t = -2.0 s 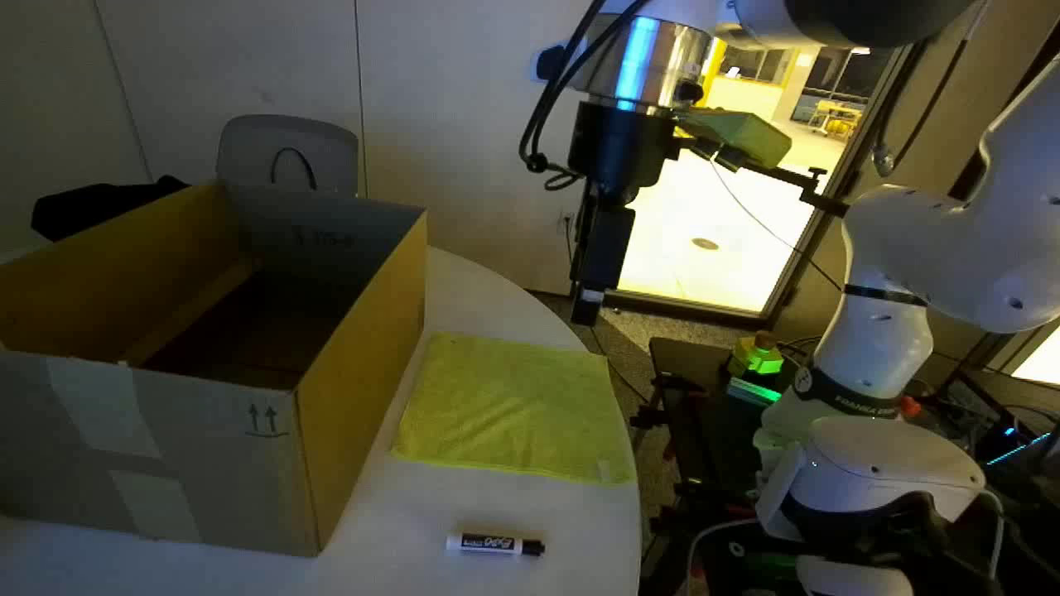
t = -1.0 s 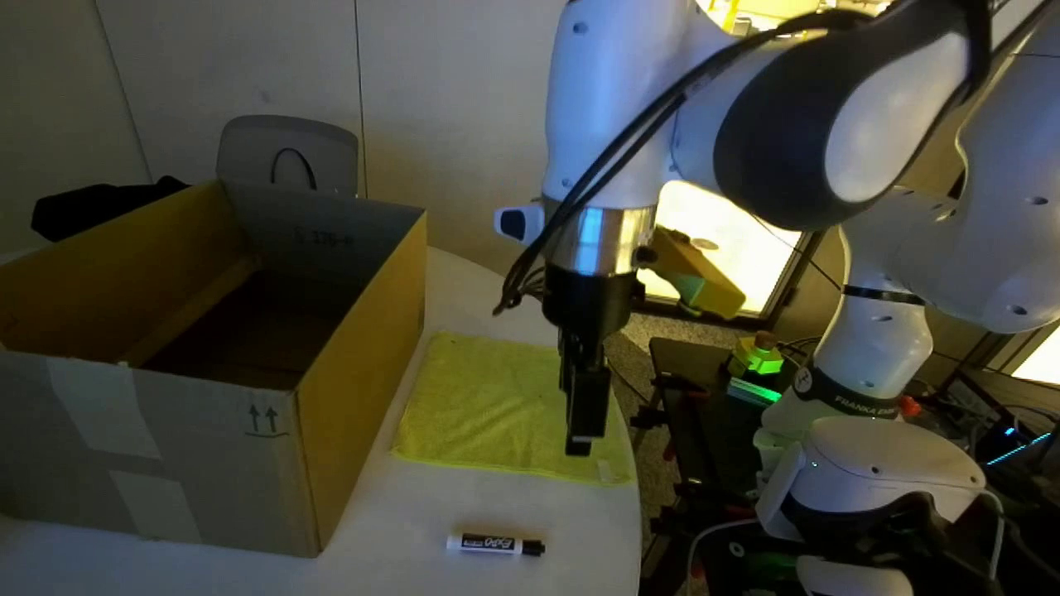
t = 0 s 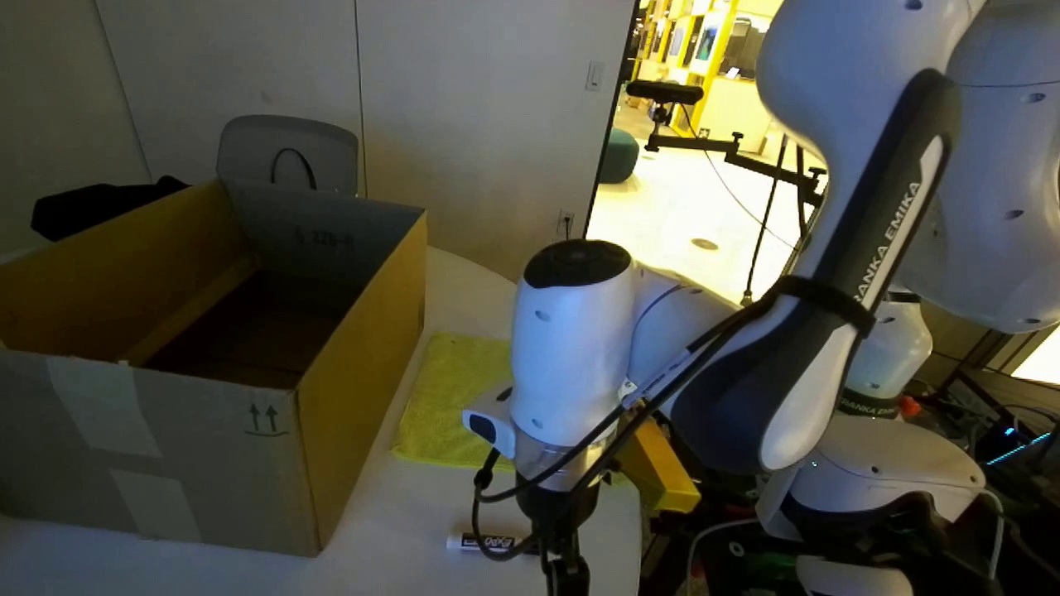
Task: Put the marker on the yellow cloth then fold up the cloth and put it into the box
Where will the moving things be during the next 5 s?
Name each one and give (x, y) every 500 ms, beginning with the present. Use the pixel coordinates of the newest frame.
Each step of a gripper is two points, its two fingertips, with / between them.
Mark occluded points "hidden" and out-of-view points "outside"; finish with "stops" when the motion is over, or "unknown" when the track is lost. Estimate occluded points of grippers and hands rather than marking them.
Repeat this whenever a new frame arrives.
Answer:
white marker with black cap: (495, 545) (495, 545) (495, 545) (495, 546) (493, 553) (490, 539) (482, 478) (496, 424) (508, 391) (521, 374) (535, 388)
gripper: (540, 531)/outside (508, 525)/outside (500, 523)/(505, 594) (500, 532)/outside (493, 553)/(494, 577) (490, 547)/(490, 565) (480, 479)/(477, 494) (497, 421)/(492, 433) (512, 389)/(507, 399) (524, 370)/(520, 381) (538, 384)/(534, 395)

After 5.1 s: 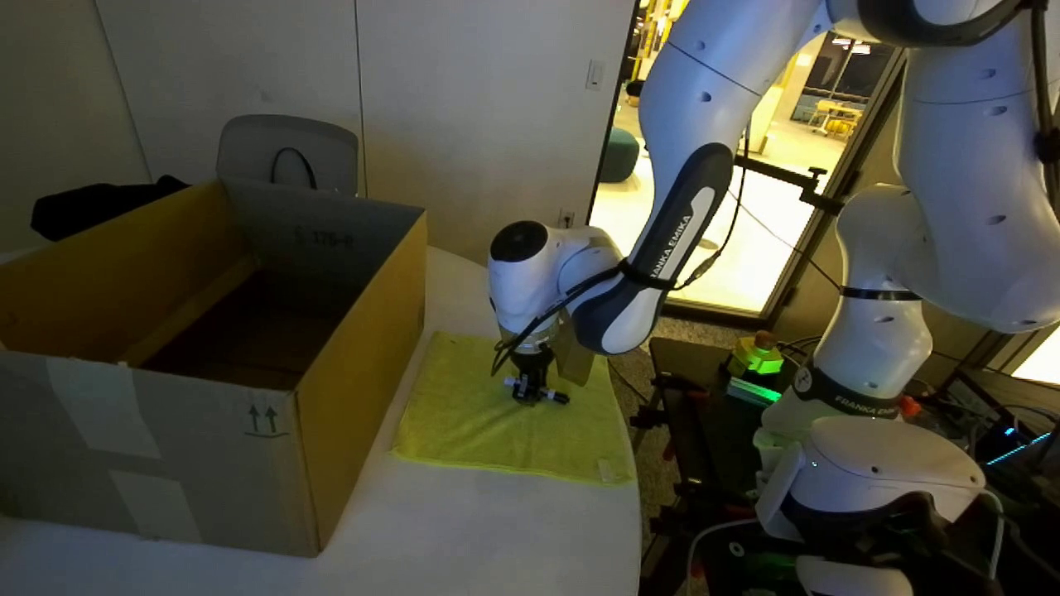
white marker with black cap: (537, 391) (535, 403) (533, 406) (533, 406) (533, 406) (533, 406) (533, 408) (531, 416) (528, 424) (528, 424) hidden
yellow cloth: (512, 409) (513, 417) (513, 419) (513, 419) (513, 419) (513, 419) (512, 422) (509, 429) (505, 434) (507, 428) (514, 414)
gripper: (539, 385)/(534, 398) (546, 378)/(534, 414) (538, 363)/(521, 405) (531, 387)/(517, 436) (533, 432)/(523, 484) (531, 441)/(522, 491) (528, 445)/(521, 492) (515, 464)/(512, 485) (510, 473)/(509, 480) (510, 442)/(508, 448) (528, 399)/(525, 404)

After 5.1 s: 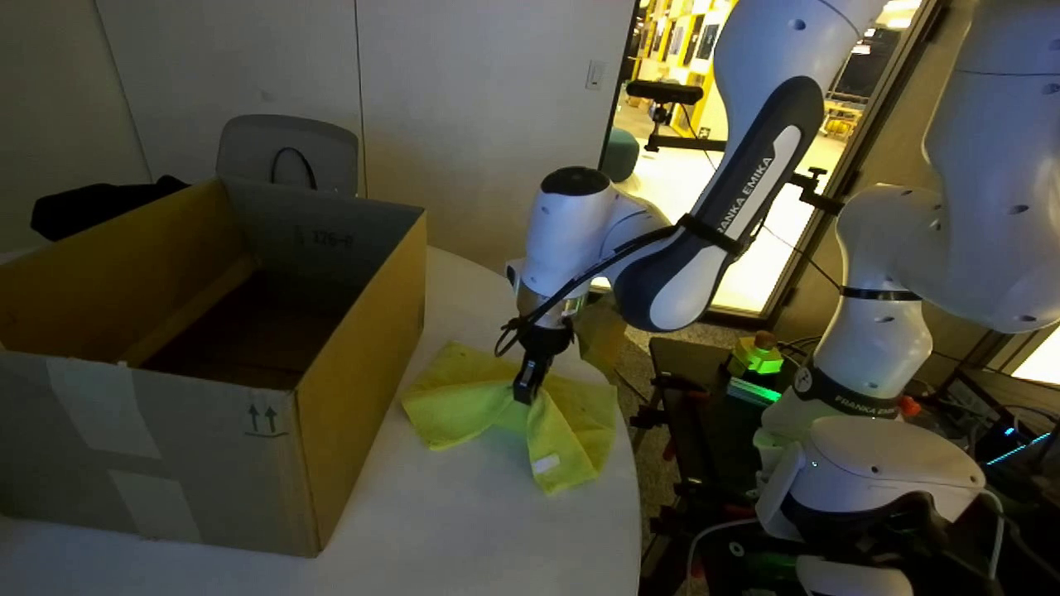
gripper: (530, 394)/(528, 400) (547, 375)/(543, 379) (560, 365)/(543, 383) (582, 364)/(554, 395) (593, 376)/(571, 407) (594, 381)/(576, 411) (625, 392)/(625, 433) (619, 403)/(635, 444) (607, 410)/(624, 448) (602, 407)/(616, 444) (598, 416)/(605, 440)

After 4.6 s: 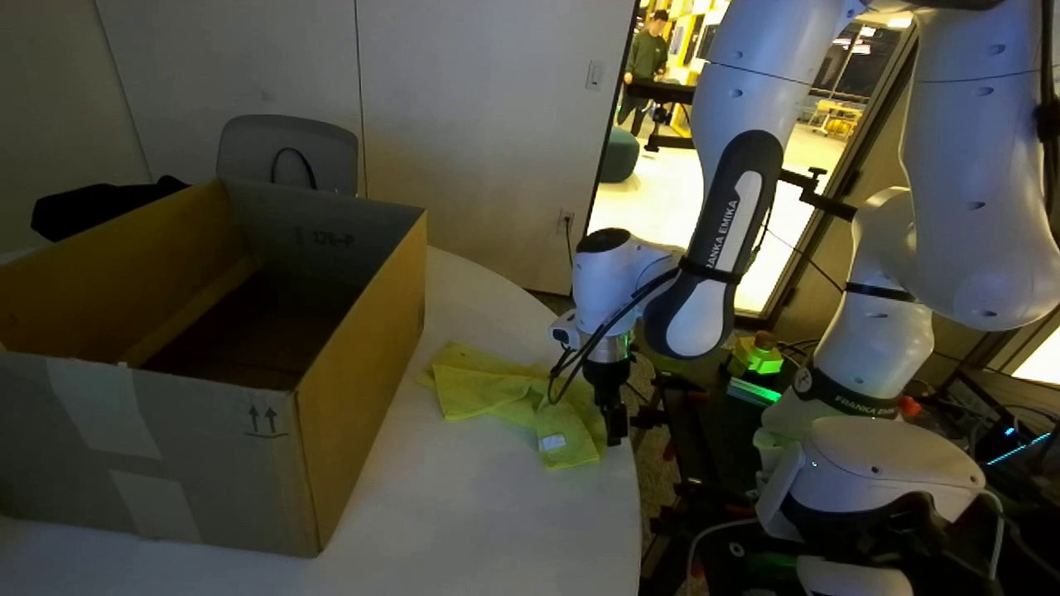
yellow cloth: (527, 402) (525, 402) (522, 402) (517, 401) (497, 386) (482, 372) (468, 363) (467, 378) stops
gripper: (600, 406)/(613, 443) (598, 419)/(604, 439) (599, 431)/(599, 432) (582, 416)/(582, 416) (548, 369)/(548, 369) (510, 328)/(510, 328) (480, 318)/(480, 319) (483, 357)/(476, 359) (491, 350)/(458, 363) (484, 342)/(438, 362) (482, 351)/(447, 384)

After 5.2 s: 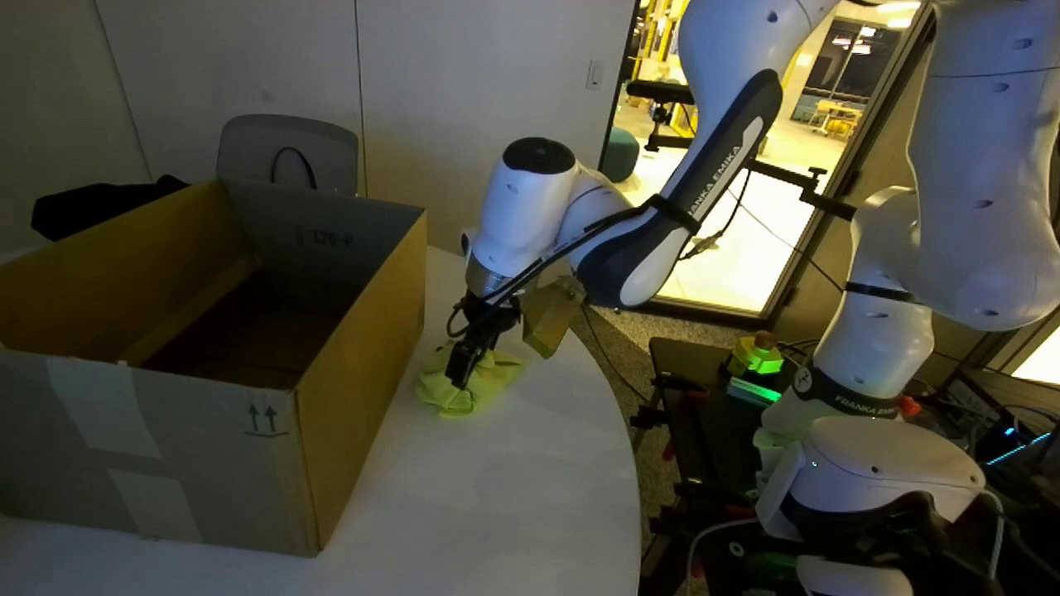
yellow cloth: (467, 376) (467, 376) (467, 376) (467, 376) (468, 377) (468, 379) (469, 378) (469, 373) (468, 367) (459, 349) (438, 322)
gripper: (485, 347)/(459, 384) (475, 320)/(460, 356) (467, 331)/(455, 366) (473, 347)/(462, 382) (486, 372)/(476, 406) (489, 382)/(481, 417) (488, 380)/(475, 412) (486, 384)/(474, 404) (484, 392)/(481, 396) (478, 392)/(478, 392) (462, 340)/(462, 340)

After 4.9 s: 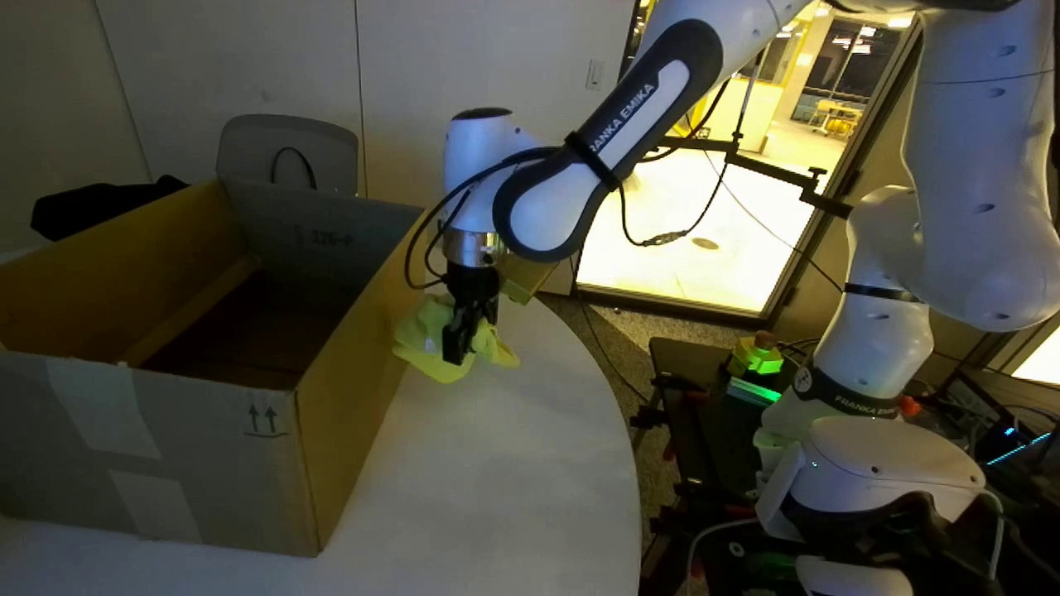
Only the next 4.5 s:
yellow cloth: (452, 336) (400, 282) (349, 227) (290, 235) (275, 294) (278, 359) (278, 381) stops
gripper: (470, 359)/(470, 359) (428, 290)/(427, 290) (360, 232)/(359, 232) (293, 254)/(291, 254) (297, 278)/(261, 287) (314, 264)/(252, 282) (348, 211)/(293, 230) (466, 192)/(428, 216) (580, 215)/(557, 241) (609, 236)/(592, 261)

